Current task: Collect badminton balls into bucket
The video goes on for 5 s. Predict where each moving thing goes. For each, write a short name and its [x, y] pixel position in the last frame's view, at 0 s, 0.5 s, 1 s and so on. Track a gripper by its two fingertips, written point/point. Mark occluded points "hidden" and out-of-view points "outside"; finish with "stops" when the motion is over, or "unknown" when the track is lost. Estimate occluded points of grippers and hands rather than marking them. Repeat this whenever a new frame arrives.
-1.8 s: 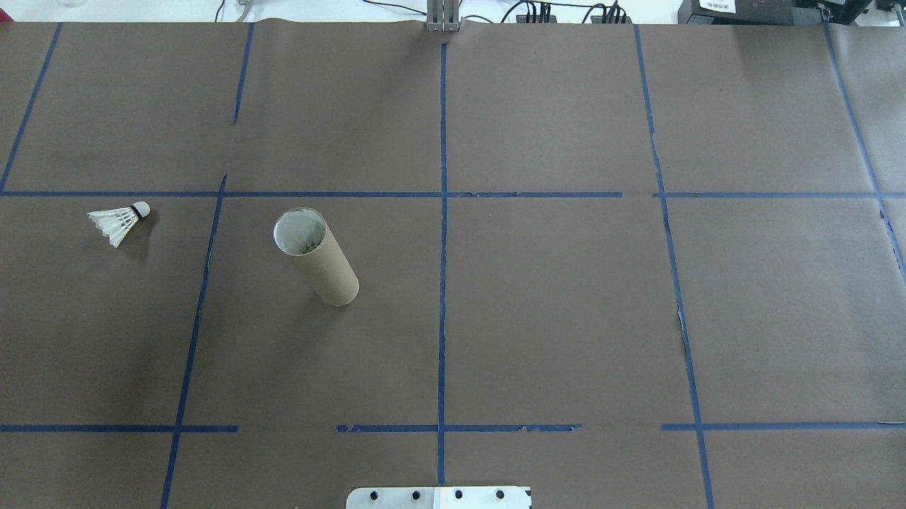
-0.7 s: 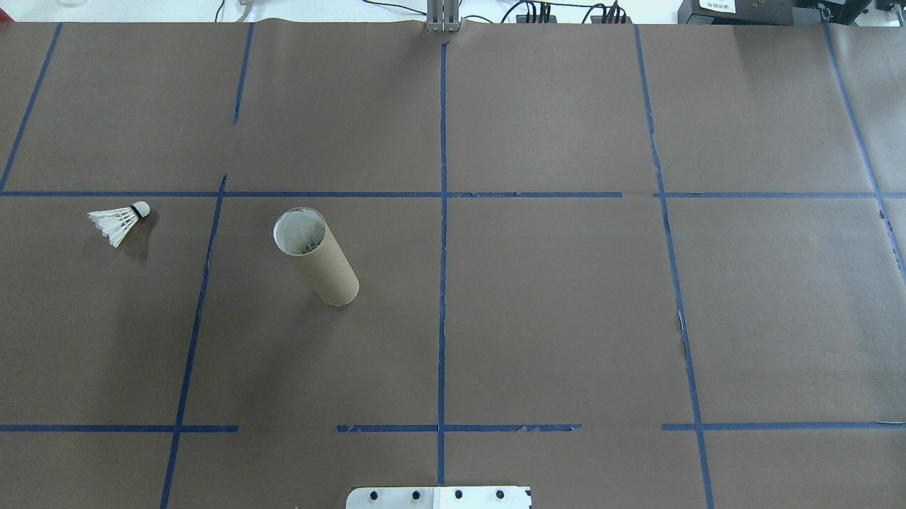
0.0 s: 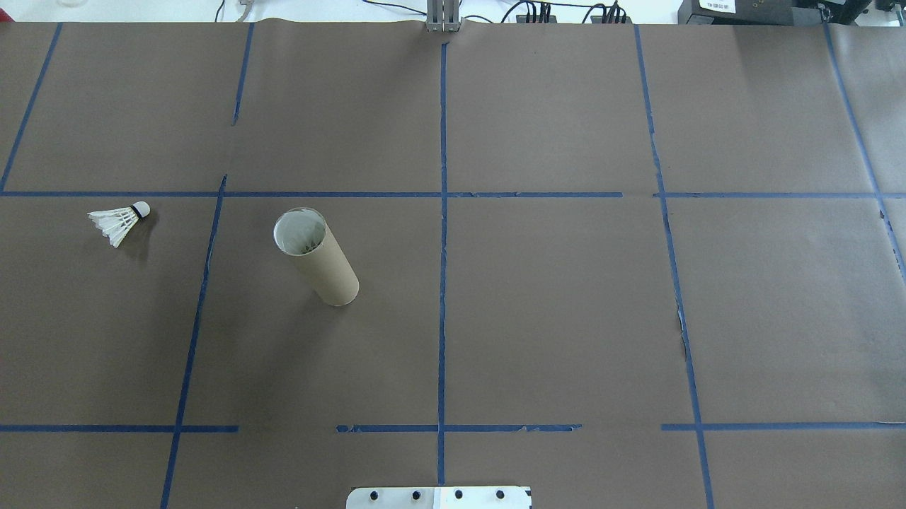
white feather shuttlecock: [119, 222] [119, 222] [119, 222] [119, 222] [119, 222] [119, 222] [120, 223] [125, 226] [125, 217] [125, 184] [118, 136]
black two-finger gripper: outside [35, 130]/[0, 153] [67, 156]/[28, 182] [82, 185]/[52, 217] [110, 198]/[84, 233] [127, 199]/[99, 232] [137, 204]/[109, 228] [137, 215]/[116, 225] [135, 207]/[117, 213] [135, 174]/[116, 180] [133, 124]/[110, 129]

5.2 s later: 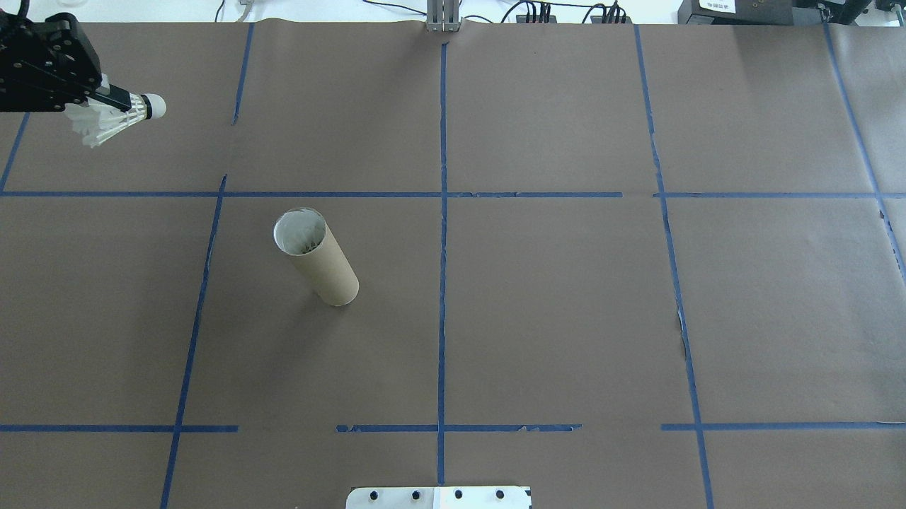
white feather shuttlecock: [113, 115] [151, 118] [199, 163] [227, 177] [241, 165] hidden hidden hidden hidden hidden hidden
black two-finger gripper: [130, 102]/[106, 107] [175, 105]/[149, 111] [231, 154]/[207, 158] [260, 174]/[238, 176] [281, 174]/[261, 174] [299, 192]/[279, 191] [307, 205]/[289, 204] [311, 215]/[293, 213] [313, 225]/[294, 223] [326, 235]/[292, 225] [346, 224]/[275, 197]

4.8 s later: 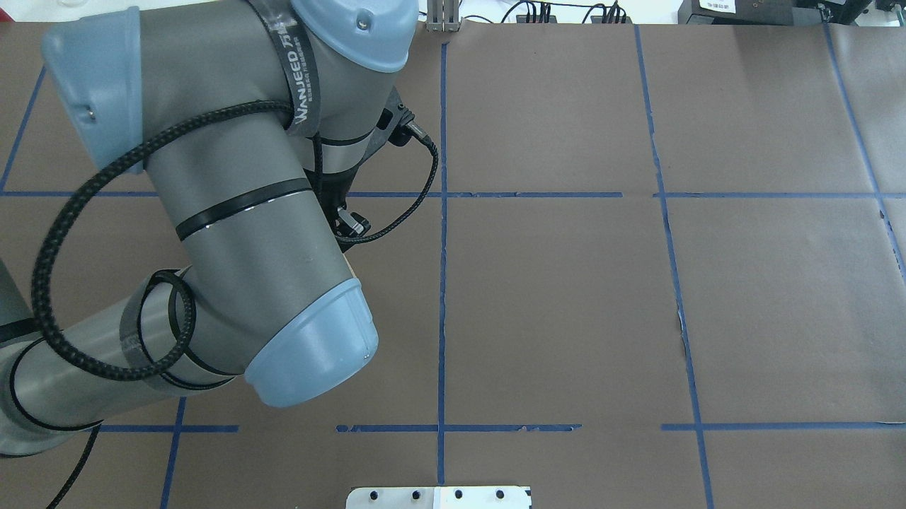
black two-finger gripper: [350, 243]/[283, 221] [341, 200]/[265, 168] [283, 133]/[210, 99] [157, 105]/[84, 73] outside outside outside outside outside outside outside

